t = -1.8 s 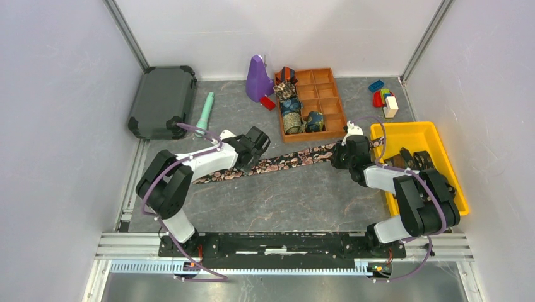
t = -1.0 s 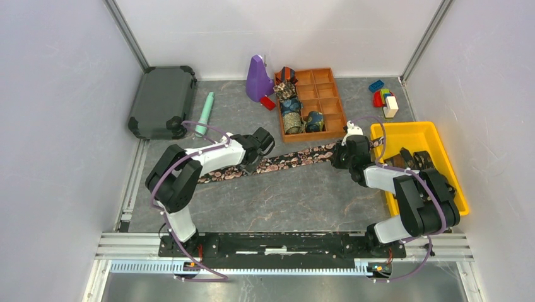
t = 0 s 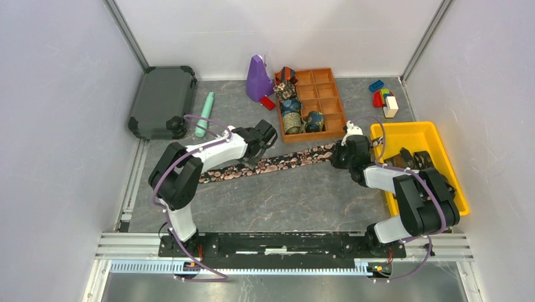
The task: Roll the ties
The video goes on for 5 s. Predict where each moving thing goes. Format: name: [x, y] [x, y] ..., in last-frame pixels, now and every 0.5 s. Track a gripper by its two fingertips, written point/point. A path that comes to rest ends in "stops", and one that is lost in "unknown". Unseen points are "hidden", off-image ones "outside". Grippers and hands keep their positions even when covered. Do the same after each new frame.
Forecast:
robot's left gripper: [253, 163]/[260, 151] [256, 161]/[258, 159] [259, 154]/[259, 154] [241, 152]/[241, 152] [230, 161]/[230, 161] [240, 154]/[240, 154] [224, 157]/[246, 152] [220, 165]/[241, 161] [231, 161]/[236, 160] [229, 165]/[236, 163] [227, 164]/[230, 164]
robot's right gripper: [330, 158]/[331, 158] [330, 158]/[331, 158] [330, 158]/[331, 158] [329, 159]/[330, 159] [329, 160]/[330, 160] [322, 143]/[324, 143] [309, 148]/[311, 148] [311, 147]/[312, 147] [312, 147]/[313, 147] [309, 141]/[310, 141] [313, 144]/[314, 144]

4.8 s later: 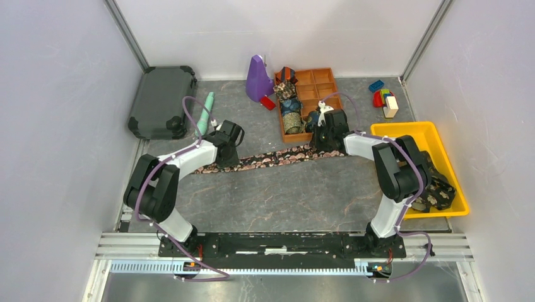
dark floral tie: [274, 159] [273, 158] [272, 158] [271, 158] [271, 160] [271, 160] [277, 171] [279, 176] [279, 177] [278, 173] [277, 170]
robot's left gripper: [227, 165]/[233, 164] [218, 161]/[218, 161] [211, 163]/[212, 162] [201, 164]/[215, 160] [211, 148]/[227, 145] [241, 158]/[253, 158] [259, 171]/[269, 173] [253, 183]/[266, 185] [244, 167]/[260, 167] [229, 172]/[244, 172] [216, 175]/[229, 172]
robot's right gripper: [311, 144]/[312, 144] [316, 143]/[317, 143] [318, 144]/[319, 144] [321, 146]/[322, 146] [325, 146]/[329, 146] [318, 160]/[323, 160] [325, 158]/[330, 158] [330, 153]/[335, 152] [320, 147]/[325, 147] [325, 151]/[328, 151] [337, 144]/[340, 144]

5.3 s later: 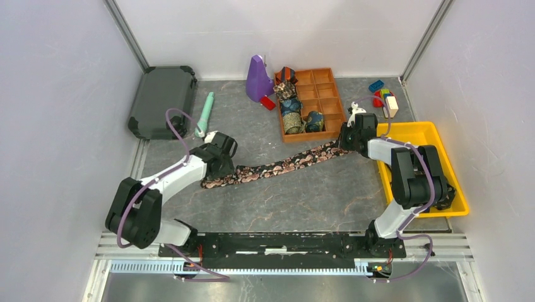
dark floral tie: [277, 168] [275, 164] [278, 166] [282, 167] [286, 167] [286, 166] [286, 165] [286, 164] [289, 161] [298, 155] [298, 155]
robot's left gripper: [216, 175]/[228, 171] [181, 187]/[189, 178] [182, 170]/[189, 162] [235, 151]/[244, 149] [259, 156]/[266, 156] [262, 168]/[267, 168] [257, 170]/[262, 171] [214, 172]/[237, 168] [192, 190]/[214, 178] [194, 196]/[214, 184] [211, 208]/[220, 195]
robot's right gripper: [337, 144]/[340, 144] [337, 143]/[340, 143] [340, 145]/[344, 146] [314, 162]/[320, 161] [287, 182]/[289, 181] [281, 171]/[283, 171] [282, 172]/[284, 172] [271, 169]/[273, 168] [271, 171]/[272, 171] [292, 156]/[294, 156] [293, 156]/[294, 156]

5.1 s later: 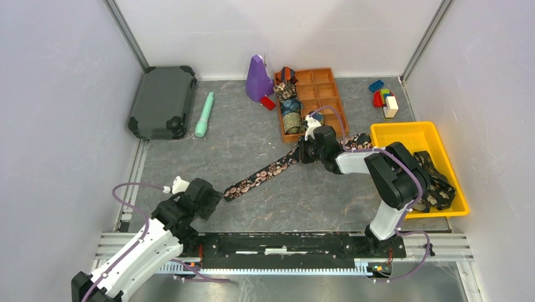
dark floral tie: [298, 155] [298, 155] [298, 155] [297, 156] [296, 160] [294, 164] [291, 164] stops
robot's left gripper: [214, 207]/[222, 195] [222, 204]/[227, 193] [226, 199]/[227, 197] [226, 199]/[226, 199] [217, 196]/[217, 196] [212, 195]/[212, 195] [202, 185]/[202, 185] stops
robot's right gripper: [293, 157]/[294, 156] [293, 157]/[294, 156] [293, 157]/[294, 156] [293, 157]/[294, 157] [285, 166]/[288, 165] [251, 175]/[255, 171] [243, 176]/[246, 174] [225, 179]/[227, 178] [210, 179]/[212, 178] [204, 185]/[206, 184] [209, 181]/[210, 180]

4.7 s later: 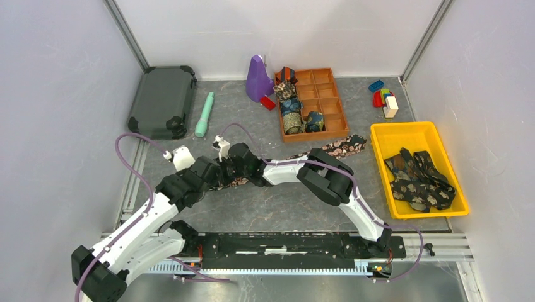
robot's left gripper: [200, 183]/[200, 183] [201, 182]/[201, 182] [203, 183]/[203, 183] [208, 184]/[208, 184] [215, 185]/[215, 185] [214, 186]/[222, 183] [213, 183]/[223, 179] [200, 176]/[210, 171] [186, 182]/[194, 175] [189, 183]/[197, 177] [192, 185]/[200, 179]
robot's right gripper: [206, 184]/[207, 183] [208, 182]/[209, 181] [206, 187]/[207, 186] [219, 178]/[221, 177] [237, 170]/[238, 169] [238, 171]/[239, 170] [237, 170]/[238, 169] [226, 171]/[227, 170] [209, 181]/[210, 179] [212, 184]/[213, 183] [218, 183]/[219, 182]

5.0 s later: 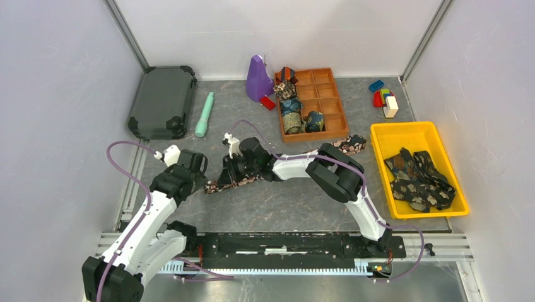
robot's left gripper: [193, 185]/[201, 179] [195, 191]/[206, 183] [198, 192]/[208, 184] [201, 193]/[210, 186] [205, 190]/[210, 185] [208, 187]/[208, 187] [205, 188]/[205, 188] [203, 186]/[203, 186] [202, 182]/[202, 182] stops

